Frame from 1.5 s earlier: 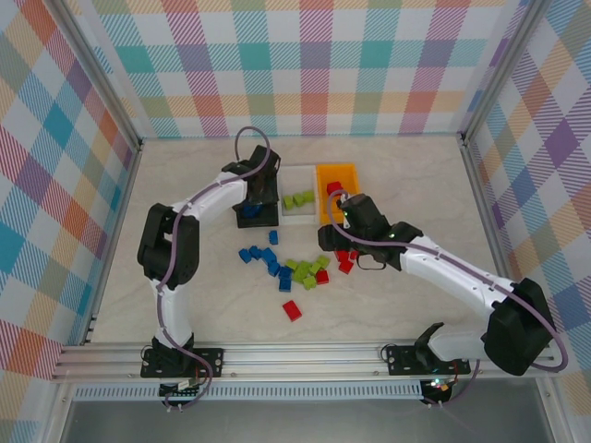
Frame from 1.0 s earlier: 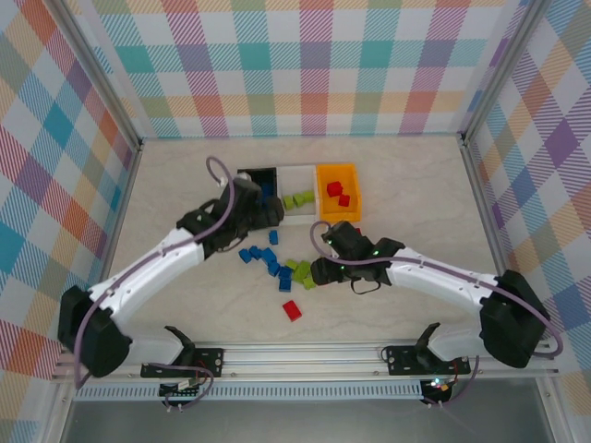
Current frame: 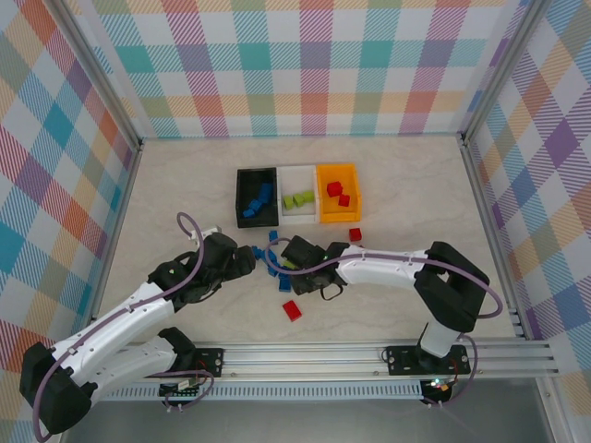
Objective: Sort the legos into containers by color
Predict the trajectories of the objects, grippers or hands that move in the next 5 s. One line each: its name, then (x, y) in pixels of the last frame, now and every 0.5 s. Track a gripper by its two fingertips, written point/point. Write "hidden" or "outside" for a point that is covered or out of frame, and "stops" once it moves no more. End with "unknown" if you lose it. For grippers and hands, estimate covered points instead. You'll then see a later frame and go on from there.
long blue brick: (284, 284) (284, 284) (284, 284) (284, 284) (284, 284) hidden hidden hidden hidden (253, 190) (251, 189)
robot's left gripper: (213, 265)/(245, 255) (212, 265)/(245, 255) (213, 265)/(245, 256) (218, 271)/(250, 262) (229, 279)/(261, 274) (264, 284)/(290, 290) (272, 279)/(288, 283) (273, 270)/(283, 272) (248, 201)/(258, 201) (247, 183)/(263, 182) (240, 193)/(275, 190)
robot's right gripper: (299, 284)/(312, 277) (303, 284)/(314, 279) (304, 258)/(314, 254) (289, 189)/(299, 187) (287, 188)/(308, 185) (314, 216)/(336, 213) (320, 219)/(342, 216) (321, 219)/(342, 216) (321, 219)/(343, 218) (325, 227)/(347, 225) (300, 258)/(321, 252)

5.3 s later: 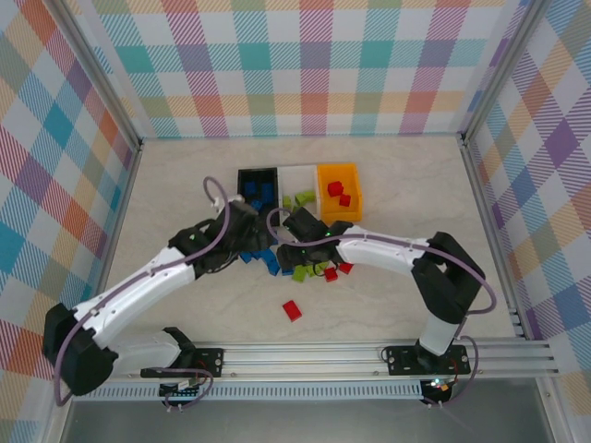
robot's left gripper: (228, 235)/(263, 230) (214, 258)/(248, 251) (214, 259)/(248, 251) (213, 259)/(247, 251) (219, 265)/(252, 258) (243, 285)/(276, 288) (275, 302)/(305, 319) (282, 304)/(302, 319) (287, 292)/(302, 301) (317, 204)/(333, 206) (331, 184)/(360, 184)
robot's right gripper: (285, 258)/(305, 253) (283, 258)/(301, 254) (285, 259)/(295, 257) (287, 218)/(297, 216) (289, 189)/(301, 188) (293, 187)/(316, 186) (320, 218)/(343, 217) (330, 212)/(353, 212) (347, 210)/(371, 212) (364, 212)/(388, 217) (367, 217)/(392, 222)

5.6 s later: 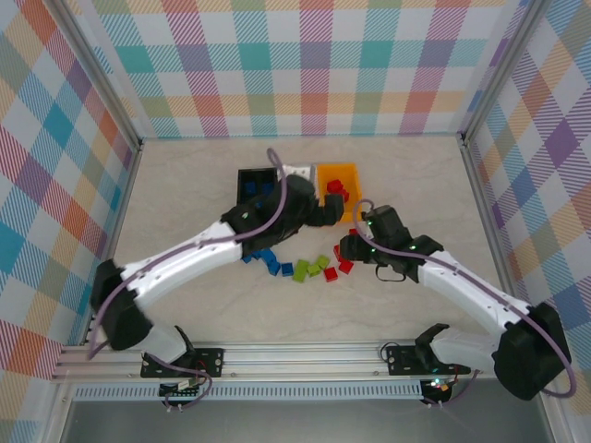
small red brick: (331, 274) hidden hidden hidden hidden hidden (330, 194) stops
robot's left gripper: (301, 200)/(336, 201) (244, 261)/(278, 259) (232, 268)/(265, 263) (230, 268)/(263, 263) (230, 269)/(264, 265) (233, 271)/(267, 268) (244, 272)/(276, 271) (254, 253)/(280, 251) (263, 253)/(280, 252) (263, 255)/(273, 254) (246, 211)/(255, 209)
robot's right gripper: (344, 247)/(364, 248) (325, 279)/(342, 275) (323, 277)/(337, 273) (326, 268)/(336, 266) (336, 195)/(345, 195) (325, 192)/(343, 192) (320, 220)/(341, 218) (331, 236)/(352, 234) stops

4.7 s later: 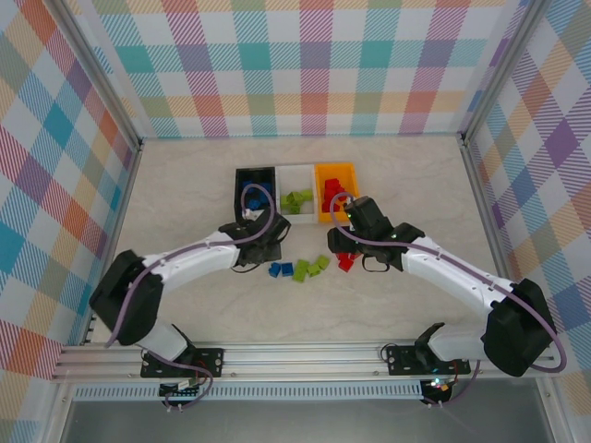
small blue brick: (274, 269) (274, 269) (274, 269) hidden hidden hidden hidden hidden hidden hidden (257, 200)
robot's left gripper: (260, 249)/(270, 248) (248, 192)/(257, 189) (242, 196)/(263, 191) (252, 267)/(277, 268) (259, 279)/(278, 281) (268, 264)/(276, 265) (247, 206)/(254, 204) (248, 196)/(259, 194) (242, 198)/(276, 190) (218, 257)/(252, 249) (212, 267)/(245, 258)
robot's right gripper: (333, 238)/(354, 236) (333, 239)/(354, 237) (334, 236)/(355, 235) (335, 239)/(356, 237) (335, 239)/(356, 238) (335, 239)/(356, 238) (335, 239)/(356, 238) (333, 239)/(356, 237) (315, 263)/(336, 258) (307, 270)/(326, 266) (304, 267)/(318, 263)

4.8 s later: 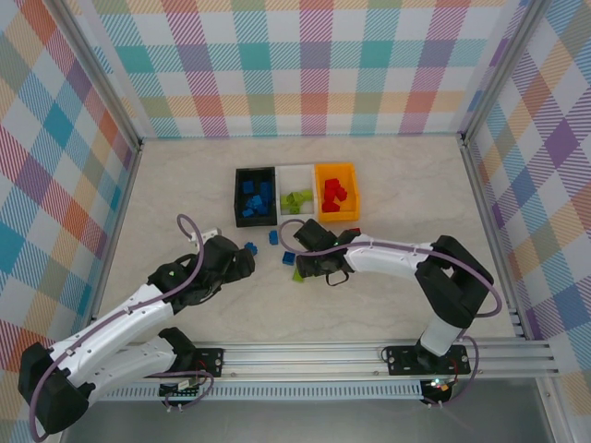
small blue brick: (289, 258) (289, 258) (289, 258) (286, 252) (283, 246) stops
robot's right gripper: (304, 267)/(320, 263) (305, 267)/(318, 262) (307, 273)/(325, 267) (306, 279)/(323, 274) (306, 274)/(318, 271) (306, 256)/(313, 254) (290, 185)/(296, 185) (293, 193)/(314, 190) (310, 260)/(330, 254) (313, 265)/(327, 260) (308, 243)/(317, 240)

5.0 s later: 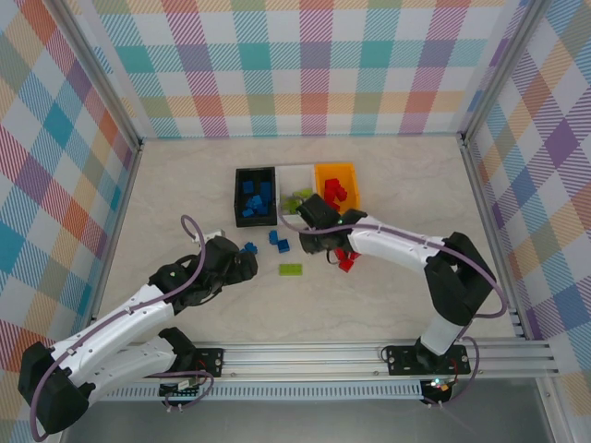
robot's left gripper: (215, 268)/(248, 260) (215, 270)/(249, 262) (218, 270)/(250, 262) (228, 263)/(257, 258) (252, 258)/(266, 256) (244, 258)/(268, 257) (252, 255)/(263, 255) (246, 218)/(257, 216) (247, 185)/(261, 182) (238, 192)/(271, 184) (213, 251)/(246, 241)
robot's right gripper: (308, 241)/(317, 238) (287, 191)/(297, 189) (287, 188)/(307, 185) (297, 193)/(318, 190) (299, 193)/(320, 190) (299, 194)/(320, 191) (303, 194)/(323, 192) (309, 200)/(330, 198) (318, 213)/(338, 211) (304, 241)/(325, 235) (281, 264)/(300, 255)

